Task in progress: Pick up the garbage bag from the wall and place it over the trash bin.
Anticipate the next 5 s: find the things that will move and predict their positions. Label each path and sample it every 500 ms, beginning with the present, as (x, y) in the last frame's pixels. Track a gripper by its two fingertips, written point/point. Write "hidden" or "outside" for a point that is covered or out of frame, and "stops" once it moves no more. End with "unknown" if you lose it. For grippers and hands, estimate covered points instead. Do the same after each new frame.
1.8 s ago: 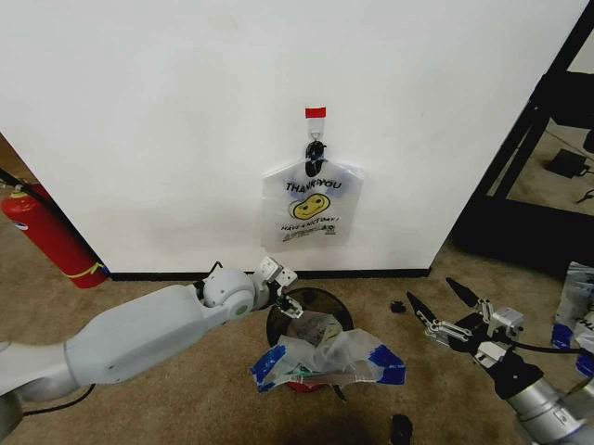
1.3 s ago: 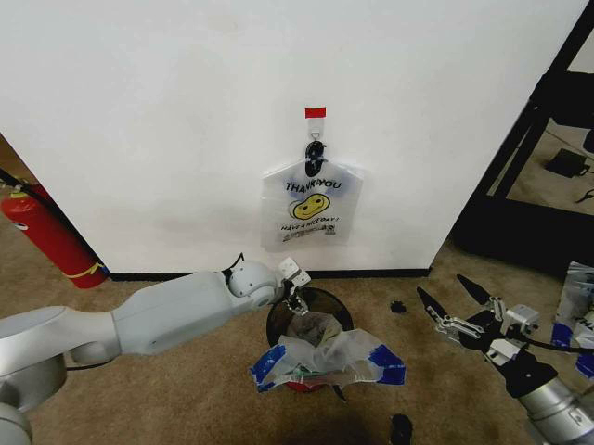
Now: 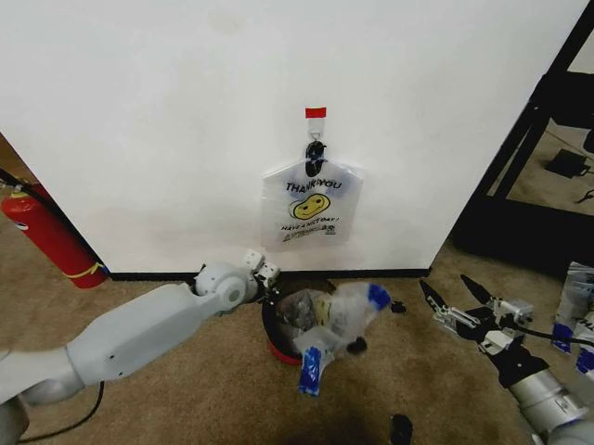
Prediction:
clear plastic bag with blue handles: (330, 324) (321, 313) (318, 313) (325, 330) (331, 337) stops
black mesh trash bin with red base: (302, 321) (296, 318) (296, 324) (303, 341) (311, 347) stops
robot's left gripper: (280, 293)/(280, 293) (267, 297)/(268, 297) (260, 311)/(260, 311) (268, 325)/(269, 325) (275, 328)/(278, 328) (258, 318)/(280, 319) (270, 293)/(307, 308) (337, 322)/(370, 353) (337, 325)/(365, 351) (347, 329)/(358, 339) (344, 335)/(344, 335)
robot's right gripper: (461, 276)/(426, 283) (466, 280)/(429, 279) (467, 292)/(427, 290) (462, 300)/(421, 299) (463, 301)/(422, 299) (463, 301)/(422, 299) (481, 319)/(439, 318) (484, 324)/(441, 321) (482, 323)/(439, 320) (472, 326)/(431, 324) (427, 318)/(394, 325)

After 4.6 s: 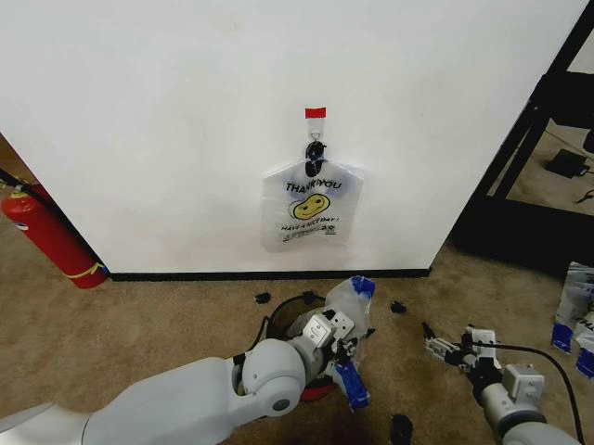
clear plastic bag with blue handles: (332, 337) (334, 337) (336, 339) (339, 342) (341, 339) (341, 337) (340, 340) (340, 343) (344, 340) (351, 332) (353, 335)
black mesh trash bin with red base: (311, 347) (311, 347) (311, 347) (311, 347) (311, 347) (311, 347) (311, 349) (315, 354) (331, 357) (347, 346) (345, 346)
robot's left gripper: (347, 330)/(355, 337) (343, 335)/(343, 335) (350, 338)/(350, 338) (362, 340)/(362, 340) (364, 330)/(364, 330) (358, 331)/(358, 331) (358, 333)/(358, 333) (351, 328)/(351, 328) (327, 317)/(327, 317) (301, 325)/(301, 325) (309, 326)/(319, 333)
robot's right gripper: (466, 324)/(425, 324) (418, 318)/(386, 328) (388, 322)/(359, 342) (392, 325)/(361, 344) (389, 332)/(358, 349) (387, 334)/(355, 345) (363, 337)/(347, 341) (350, 344)/(350, 344) (369, 338)/(369, 338) (386, 333)/(385, 333) (383, 334)/(383, 334)

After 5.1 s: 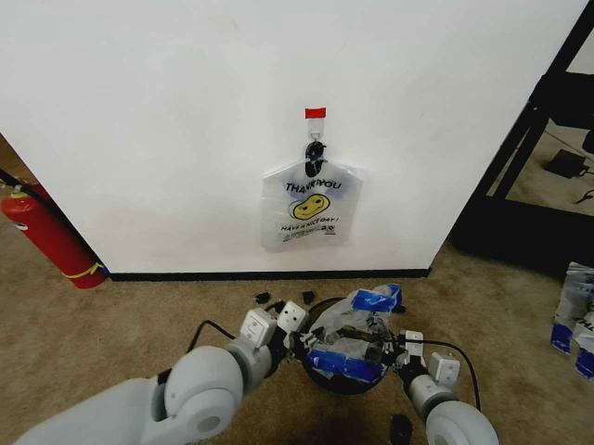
clear plastic bag with blue handles: (354, 336) (350, 337) (350, 337) (351, 337) (350, 334) (346, 330) (338, 329) (328, 327) (326, 326) stops
black mesh trash bin with red base: (345, 346) (343, 345) (343, 345) (344, 345) (343, 346) (340, 349) (335, 349) (332, 340) stops
robot's left gripper: (307, 316)/(322, 326) (323, 296)/(349, 326) (334, 294)/(359, 322) (345, 298)/(358, 311) (354, 300)/(354, 300) (340, 282)/(341, 282) (311, 288)/(311, 288) (285, 294)/(285, 294) (274, 307)/(274, 307) (273, 300)/(281, 304) (262, 271)/(287, 287)
robot's right gripper: (382, 334)/(382, 334) (381, 333)/(380, 333) (382, 333)/(381, 332) (382, 333)/(381, 333) (382, 335)/(381, 334) (379, 337)/(379, 337) (374, 334)/(373, 334) (373, 328)/(373, 328) (372, 318)/(372, 318) (368, 320)/(368, 319) (369, 322)/(369, 321)

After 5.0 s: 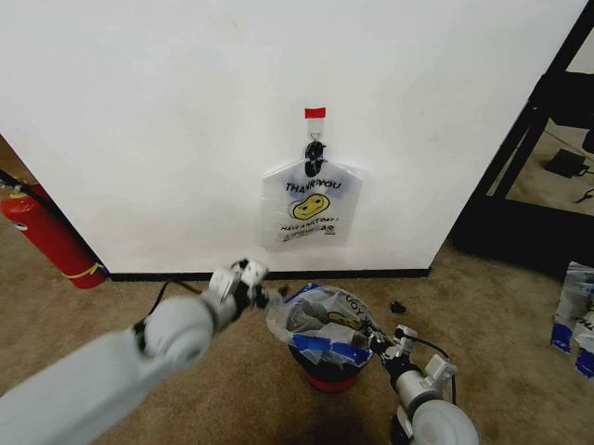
black mesh trash bin with red base: (329, 342) (327, 341) (325, 340) (324, 339) (324, 338) (322, 335) (320, 332) (318, 328) (315, 326) (320, 325) (320, 324)
robot's left gripper: (262, 271)/(287, 287) (299, 311)/(322, 347) (304, 314)/(322, 343) (304, 333)/(310, 343) (304, 322)/(316, 343) (308, 336)/(309, 338) (297, 357)/(297, 357) (301, 379)/(301, 379) (317, 383)/(318, 383) (283, 360)/(295, 377) (256, 293)/(286, 317)
robot's right gripper: (369, 322)/(369, 321) (367, 324)/(367, 323) (365, 321)/(365, 321) (365, 321)/(364, 321) (365, 320)/(365, 320) (364, 319)/(363, 319) (364, 315)/(364, 315) (361, 313)/(361, 312) (356, 314)/(356, 314) (361, 313)/(361, 312) (361, 309)/(360, 309)

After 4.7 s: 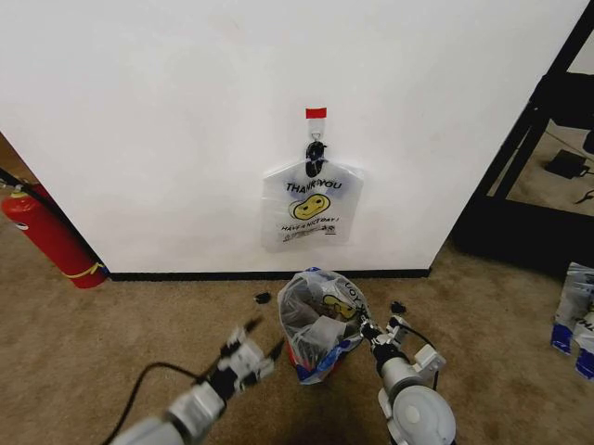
clear plastic bag with blue handles: (321, 321) (318, 321) (314, 322) (311, 322) (309, 321) (301, 322) (289, 311) (286, 308) (288, 310) (290, 309) (290, 304)
black mesh trash bin with red base: (322, 324) (318, 324) (315, 324) (311, 324) (309, 323) (301, 320) (290, 310) (287, 308) (290, 309) (291, 308) (290, 304)
robot's left gripper: (260, 316)/(280, 337) (255, 302)/(286, 318) (261, 305)/(288, 312) (272, 309)/(283, 311) (276, 311)/(279, 311) (269, 306)/(269, 306) (254, 295)/(254, 295) (251, 293)/(251, 293) (255, 294)/(255, 294) (256, 291)/(256, 291) (254, 289)/(254, 289)
robot's right gripper: (363, 311)/(363, 311) (353, 309)/(352, 308) (353, 309)/(353, 308) (352, 310)/(351, 310) (347, 309)/(347, 308) (352, 308)/(337, 302) (359, 340)/(332, 331) (324, 359)/(302, 345) (315, 356)/(299, 345) (308, 352)/(304, 349) (311, 353)/(311, 353)

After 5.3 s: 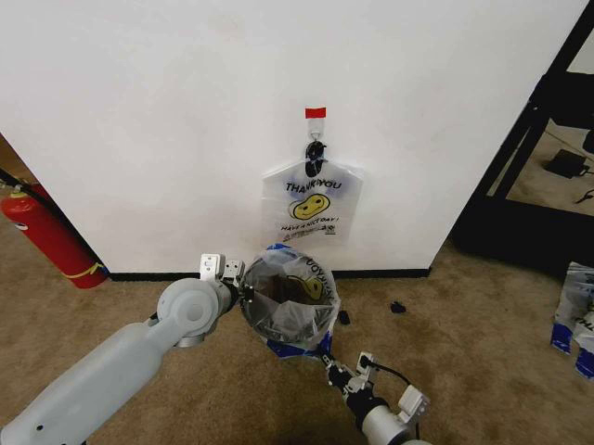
clear plastic bag with blue handles: (291, 301) (293, 302) (293, 303) (288, 303) (285, 307) (282, 315) (283, 317) (299, 338) (307, 351) (309, 355) (311, 354)
black mesh trash bin with red base: (290, 301) (293, 304) (292, 305) (284, 302) (283, 303) (282, 306) (283, 308) (299, 330) (307, 344) (310, 349) (311, 349)
robot's left gripper: (252, 287)/(252, 287) (255, 291)/(255, 291) (254, 299)/(254, 299) (245, 296)/(245, 296) (244, 293)/(245, 293) (247, 294)/(247, 294) (245, 294)/(245, 294) (268, 304)/(268, 304) (281, 304)/(281, 305) (284, 305)/(284, 305) (286, 305)/(286, 305)
robot's right gripper: (321, 350)/(321, 350) (329, 346)/(329, 346) (333, 348)/(333, 348) (361, 355)/(348, 352) (382, 351)/(354, 349) (345, 357)/(317, 372) (345, 345)/(320, 363) (376, 287)/(368, 276) (366, 290)/(358, 281) (357, 294)/(352, 289) (347, 298)/(347, 298)

